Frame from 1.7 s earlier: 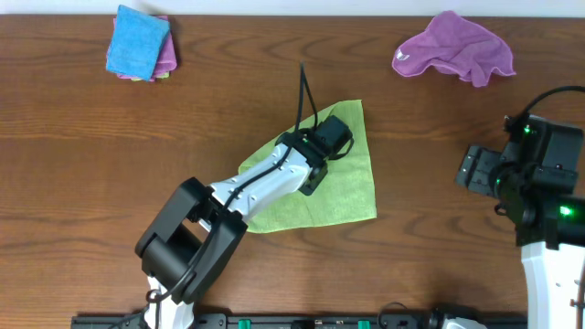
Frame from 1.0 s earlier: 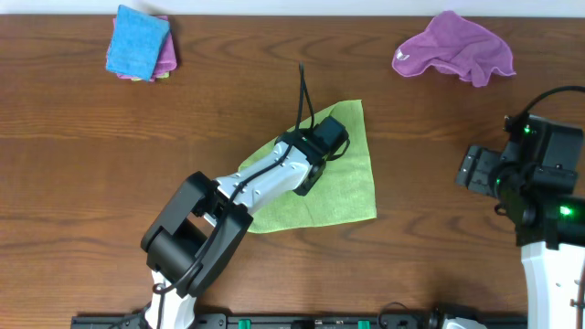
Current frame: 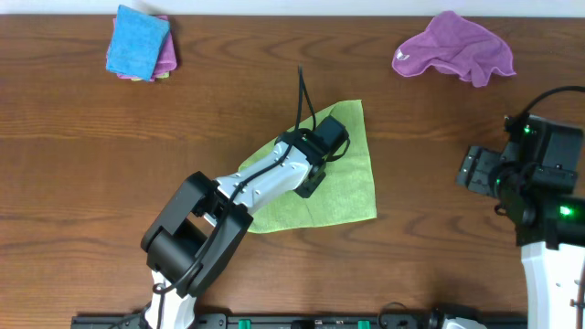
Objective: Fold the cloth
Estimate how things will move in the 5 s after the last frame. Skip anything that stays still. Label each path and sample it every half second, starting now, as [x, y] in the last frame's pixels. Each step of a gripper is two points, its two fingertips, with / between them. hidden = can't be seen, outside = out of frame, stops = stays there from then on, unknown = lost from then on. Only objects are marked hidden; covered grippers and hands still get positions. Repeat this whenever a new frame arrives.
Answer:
green cloth: [316, 175] [316, 175] [316, 175] [316, 174] [312, 172] [306, 167] stops
robot's left gripper: [287, 170]/[301, 182] [288, 169]/[301, 180] [284, 167]/[296, 177] [287, 170]/[290, 172] [273, 156]/[274, 156] [239, 120]/[246, 123] [208, 126]/[246, 137] [203, 130]/[247, 130] [222, 208]/[259, 196] [231, 233]/[265, 219] [238, 227]/[272, 215]
robot's right gripper: [465, 157]/[510, 170] [465, 157]/[510, 169] [465, 157]/[509, 169] [466, 157]/[509, 169] [466, 157]/[509, 169] [466, 157]/[509, 169] [463, 156]/[506, 167] [409, 158]/[439, 162] [366, 180]/[391, 181] [359, 200]/[383, 202] [361, 207]/[386, 210]

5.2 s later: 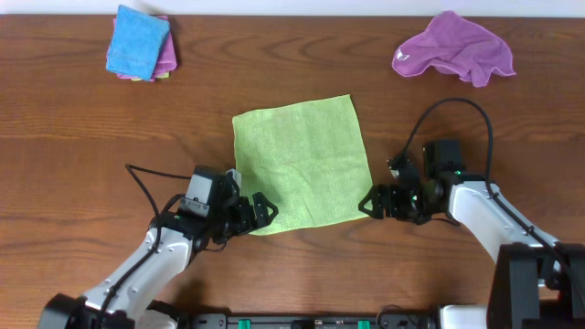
green cloth: [303, 164] [303, 164] [303, 164] [303, 164] [303, 164] [303, 164] [303, 164] [303, 164] [305, 164] [301, 152] [298, 139]
robot's left gripper: [245, 223]/[277, 211] [254, 231]/[277, 217] [256, 223]/[271, 213] [262, 216]/[264, 214] [263, 216]/[263, 215] [263, 215]/[263, 215] [263, 215]/[263, 215] [262, 215]/[263, 215] [263, 207]/[264, 207] [263, 174]/[263, 173] [231, 136]/[232, 136]
robot's right gripper: [360, 207]/[386, 210] [353, 198]/[375, 202] [348, 204]/[365, 210] [346, 210]/[366, 221] [343, 217]/[363, 233] [338, 199]/[355, 217] [344, 186]/[363, 202] [358, 193]/[367, 199] [367, 203]/[367, 203] [354, 156]/[354, 156] [351, 136]/[351, 136]

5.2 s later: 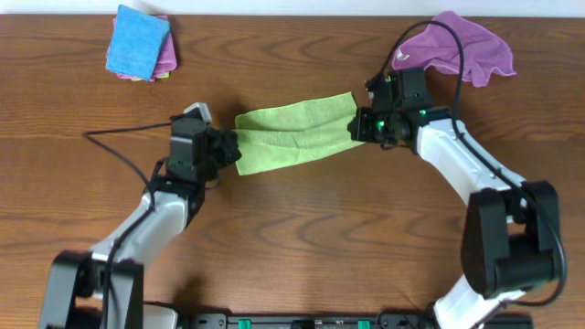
green cloth: [296, 134] [299, 124] [302, 120] [303, 121] [302, 122] [302, 122] [302, 122] [303, 122] [304, 122] [305, 126] [305, 131]
robot's left gripper: [234, 132]/[235, 132] [244, 97]/[244, 97] [239, 104]/[240, 104] [242, 115]/[242, 115] [241, 132]/[242, 132] [251, 137]/[251, 137] [248, 136]/[259, 131] [246, 111]/[247, 111] [262, 128]/[262, 128] [259, 129]/[260, 129] [254, 124]/[256, 124]
robot's right gripper: [349, 125]/[349, 125] [345, 98]/[345, 98] [347, 95]/[347, 95] [351, 104]/[351, 104] [351, 107]/[351, 107] [353, 107]/[353, 107] [339, 104]/[373, 109] [362, 79]/[365, 79] [352, 104]/[352, 104] [354, 116]/[354, 116] [354, 139]/[354, 139]

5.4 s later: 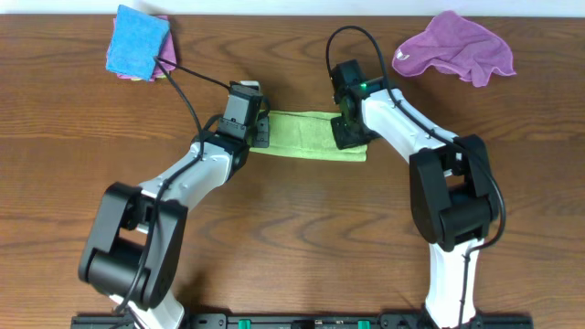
green cloth: [305, 135] [305, 138] [305, 139] [304, 140] [304, 140] [303, 140] [303, 139] [297, 138] [290, 138] [293, 142] [295, 141]
robot's left gripper: [253, 122]/[254, 122] [251, 134]/[252, 134] [247, 141]/[248, 141] [247, 145]/[248, 145] [247, 145]/[248, 145] [247, 145]/[248, 145] [247, 145]/[248, 145] [248, 144]/[249, 144] [257, 141]/[258, 141] [277, 149]/[277, 149] [267, 148]/[268, 147]
robot's right gripper: [353, 143]/[353, 143] [357, 105]/[357, 105] [407, 108]/[408, 108] [367, 145]/[392, 151] [352, 140]/[377, 148] [324, 139]/[344, 145] [344, 143]/[344, 143] [337, 123]/[337, 123] [294, 136]/[294, 136] [302, 132]/[302, 132] [310, 131]/[310, 131]

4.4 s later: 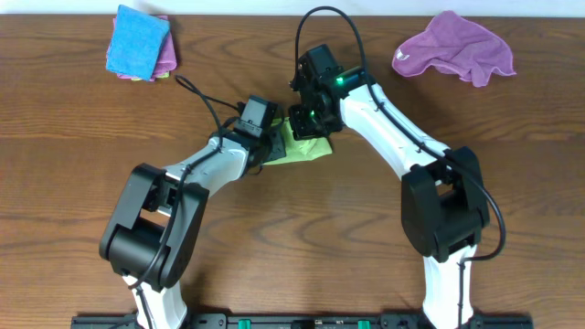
green cloth: [292, 142] [296, 142] [292, 141] [271, 142] [263, 141] [257, 141] [251, 142] [250, 146] stops
robot's left gripper: [274, 148]/[275, 148] [274, 148]/[274, 148] [244, 102]/[245, 101] [180, 114]/[182, 113] [177, 129]/[179, 128] [180, 129]/[181, 128] [171, 130]/[174, 129] [173, 131]/[177, 130] [174, 131]/[178, 130] [174, 130]/[177, 129] [156, 138]/[161, 137]
robot's right gripper: [298, 133]/[298, 133] [310, 131]/[310, 131] [311, 131]/[311, 131] [281, 136]/[281, 136] [273, 131]/[273, 131] [268, 134]/[268, 134] [262, 133]/[262, 133] [240, 149]/[240, 149] [218, 168]/[240, 139] [225, 158]/[245, 134] [229, 138]/[256, 112]

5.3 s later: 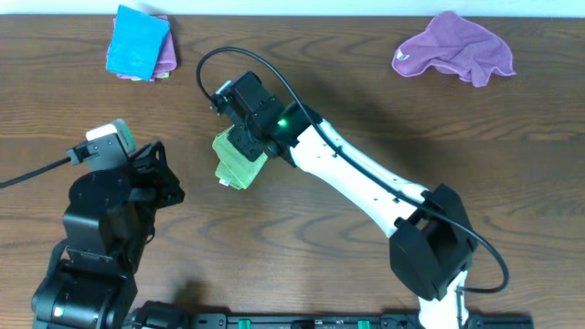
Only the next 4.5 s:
robot's left gripper: [155, 147]/[160, 146] [163, 172]/[167, 171] [186, 197]/[190, 195] [188, 194]/[196, 190] [196, 182]/[224, 167] [224, 186]/[251, 167] [229, 184]/[254, 162] [230, 177]/[255, 156] [230, 177]/[254, 156] [227, 170]/[252, 148]
robot's right gripper: [244, 135]/[250, 128] [252, 140]/[252, 140] [269, 154]/[269, 154] [264, 155]/[268, 152] [278, 124]/[302, 111] [296, 125]/[330, 108] [290, 122]/[320, 106] [298, 132]/[298, 131] [293, 136]/[293, 136] [278, 144]/[278, 144]

